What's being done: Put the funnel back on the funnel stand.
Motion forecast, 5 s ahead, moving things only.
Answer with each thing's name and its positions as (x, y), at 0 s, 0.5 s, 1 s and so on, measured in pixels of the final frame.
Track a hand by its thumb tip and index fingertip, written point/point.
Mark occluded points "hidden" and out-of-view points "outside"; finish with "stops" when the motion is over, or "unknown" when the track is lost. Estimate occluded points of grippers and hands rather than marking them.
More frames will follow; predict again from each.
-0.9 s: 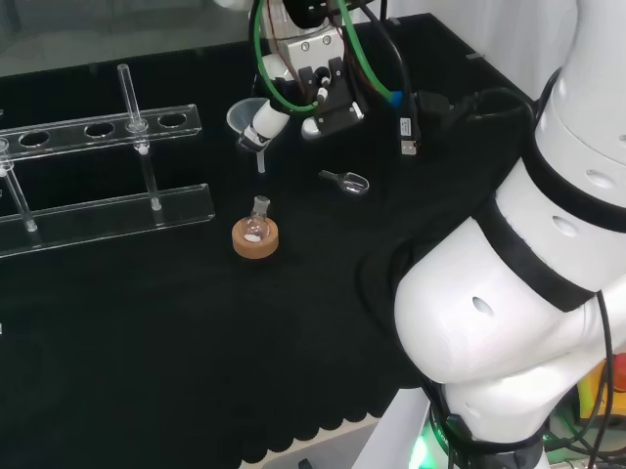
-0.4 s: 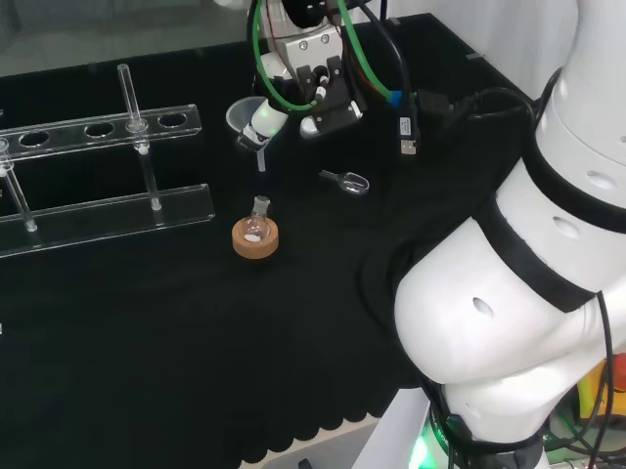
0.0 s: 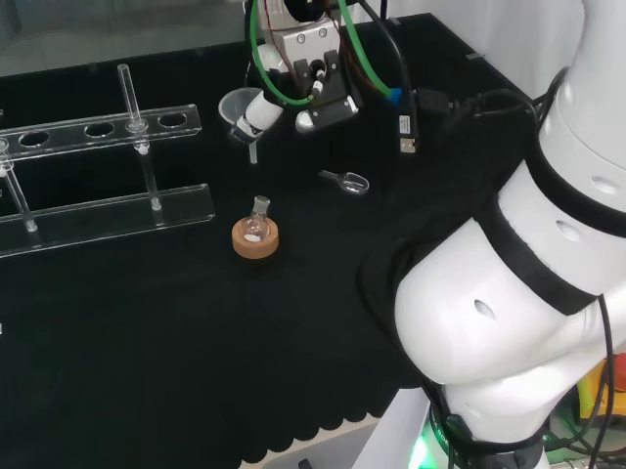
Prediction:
translucent plastic funnel: (246, 118) (239, 92) (229, 69) (202, 60) (178, 57) (164, 60) (160, 70) (164, 73) (168, 80) (169, 90) (170, 100)
five-fingered robot hand: (237, 136)/(256, 92) (230, 111)/(249, 66) (221, 91)/(238, 44) (195, 82)/(213, 34) (171, 77)/(189, 30) (156, 78)/(175, 32) (152, 87)/(171, 41) (157, 91)/(175, 45) (160, 98)/(177, 52) (161, 106)/(178, 61) (162, 114)/(178, 70)

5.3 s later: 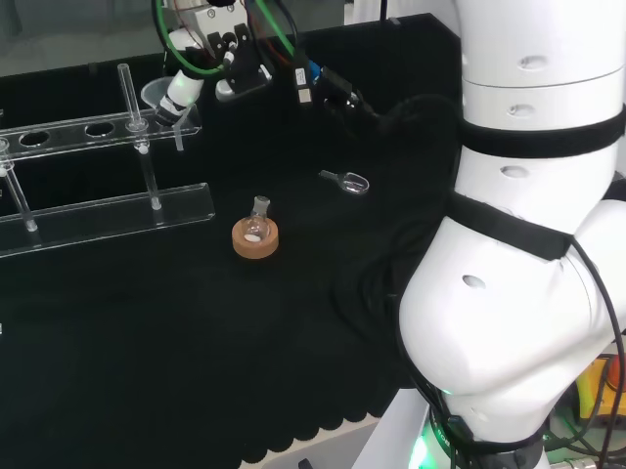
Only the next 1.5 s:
five-fingered robot hand: (162, 118)/(178, 75) (158, 116)/(172, 69) (148, 104)/(164, 57) (147, 89)/(160, 37)

